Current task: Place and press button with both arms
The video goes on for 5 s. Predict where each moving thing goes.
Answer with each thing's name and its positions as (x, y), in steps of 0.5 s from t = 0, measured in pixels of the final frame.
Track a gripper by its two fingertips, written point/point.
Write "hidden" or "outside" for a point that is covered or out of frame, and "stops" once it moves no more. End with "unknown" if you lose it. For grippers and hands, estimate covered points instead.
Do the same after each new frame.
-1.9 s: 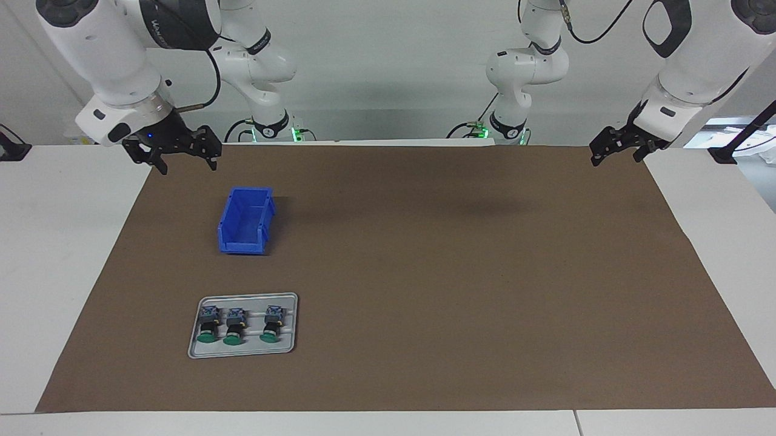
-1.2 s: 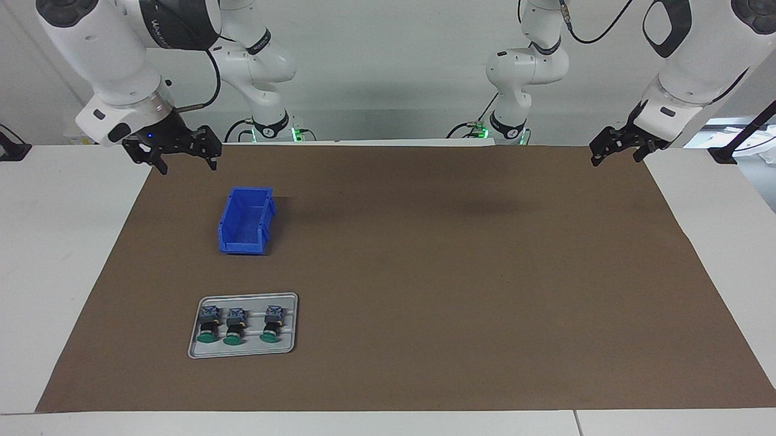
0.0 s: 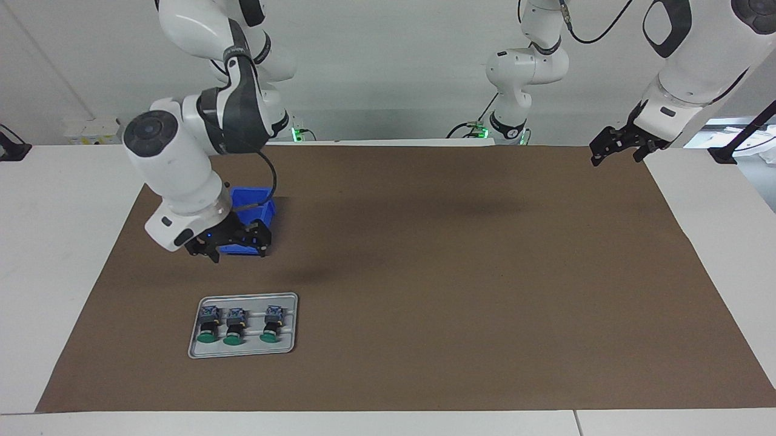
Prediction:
green-capped push button: (272, 323) (272, 323) (272, 323) (272, 323) (272, 323) (272, 323) (307, 286) (344, 247) (387, 223) (410, 226) (412, 233)
robot's right gripper: (217, 255)/(260, 250) (237, 303)/(276, 297) (252, 319)/(290, 314) (252, 325)/(288, 320) (255, 323)/(289, 318) (265, 323)/(281, 320) (271, 297)/(288, 295) (332, 238)/(348, 240) (386, 212)/(400, 218) (415, 224)/(421, 236) (413, 232)/(417, 244)

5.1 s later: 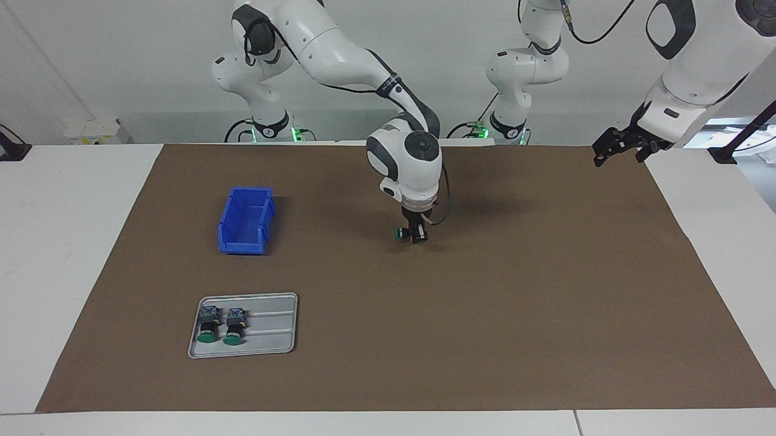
robot's left gripper: (600, 162)/(639, 158) (600, 162)/(639, 158) (599, 162)/(638, 158) (599, 162)/(638, 157) (588, 165)/(626, 157) (541, 181)/(571, 162) (490, 206)/(504, 177) (449, 226)/(452, 197) (426, 232)/(426, 205) (412, 240)/(410, 213) (410, 243)/(408, 220)
robot's right gripper: (412, 231)/(416, 243) (415, 228)/(419, 240) (412, 216)/(427, 241) (331, 209)/(357, 232) (231, 182)/(270, 192) (181, 161)/(226, 162) (172, 162)/(217, 163) stops

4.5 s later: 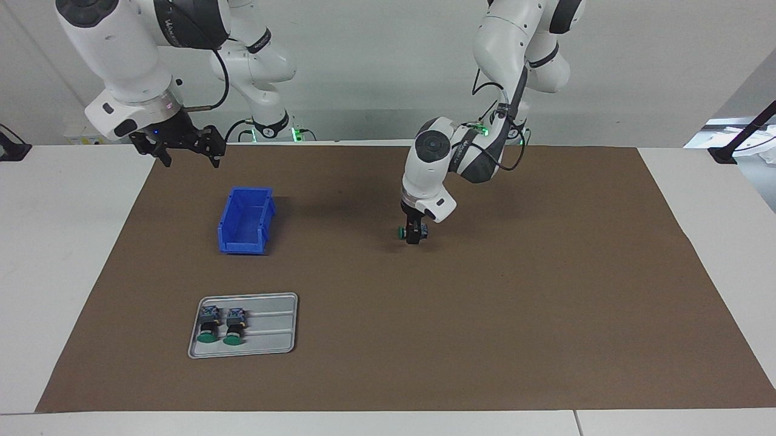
green-capped push button: (413, 231) (413, 231) (412, 231) (415, 233) (430, 234) (433, 236) (432, 237) (428, 236) (435, 232) (436, 232) (428, 234)
robot's left gripper: (411, 241)/(410, 213) (410, 242)/(408, 220) (408, 237)/(407, 228) (408, 240)/(406, 230) (429, 241)/(426, 231) (432, 241)/(431, 230) (428, 245)/(426, 234) (426, 241)/(423, 231) (435, 239)/(432, 229) (438, 239)/(433, 229) (426, 241)/(422, 232)

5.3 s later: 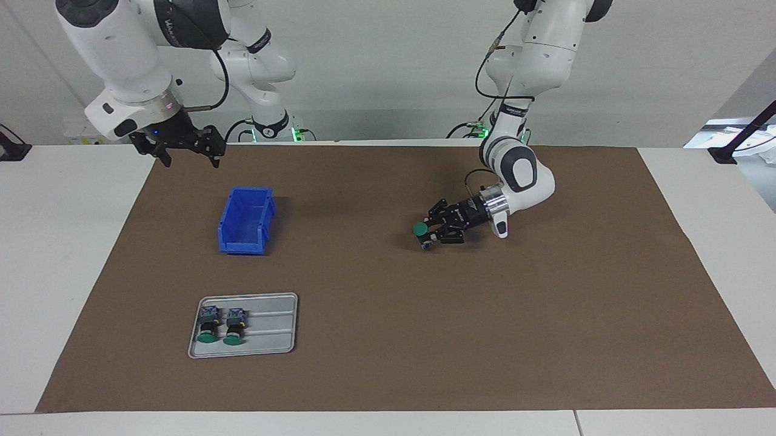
robot's left gripper: (423, 239)/(419, 230) (419, 240)/(415, 231) (416, 238)/(412, 229) (413, 237)/(409, 228) (411, 236)/(408, 227) (411, 236)/(408, 228) (424, 245)/(415, 228) (430, 245)/(417, 222) (429, 240)/(418, 218) (436, 234)/(425, 214) (448, 231)/(439, 213)

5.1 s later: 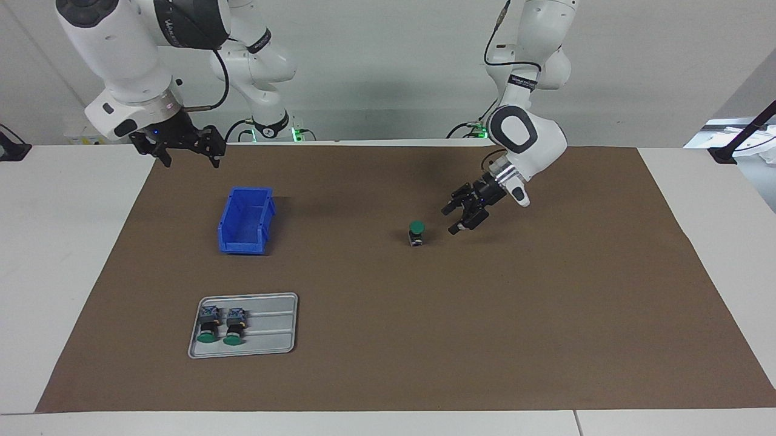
robot's left gripper: (452, 232)/(445, 214) (466, 236)/(464, 219) (476, 233)/(482, 218) (490, 229)/(503, 212) (471, 223)/(495, 210) (461, 213)/(475, 208) (438, 219)/(439, 219) (424, 224)/(425, 224) (422, 228)/(422, 228) stops

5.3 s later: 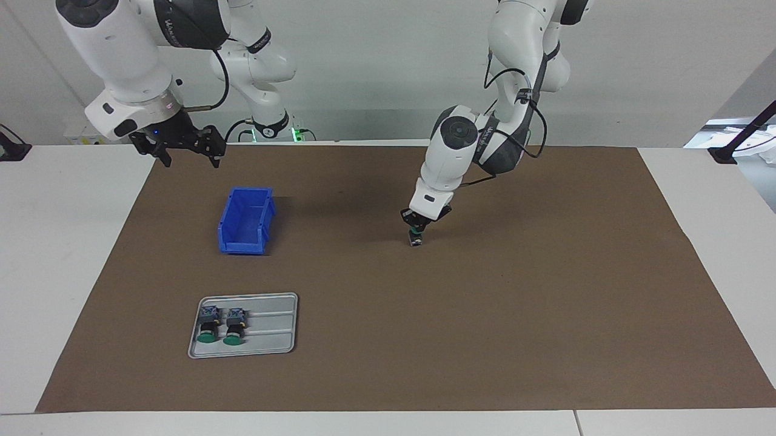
robot's left gripper: (419, 229)/(421, 228) (428, 223)/(448, 217) (499, 215)/(531, 207) (558, 191)/(593, 186) (576, 161)/(614, 156) (589, 152)/(628, 149) (600, 152)/(640, 147) stops
robot's right gripper: (171, 163)/(215, 164) (171, 163)/(215, 164) (171, 163)/(215, 164) (171, 163)/(215, 164) (171, 163)/(215, 164) (171, 163)/(215, 164) (171, 163)/(215, 164) (171, 163)/(215, 164) (182, 170)/(227, 168) (302, 181)/(343, 174) (396, 224)/(432, 219)

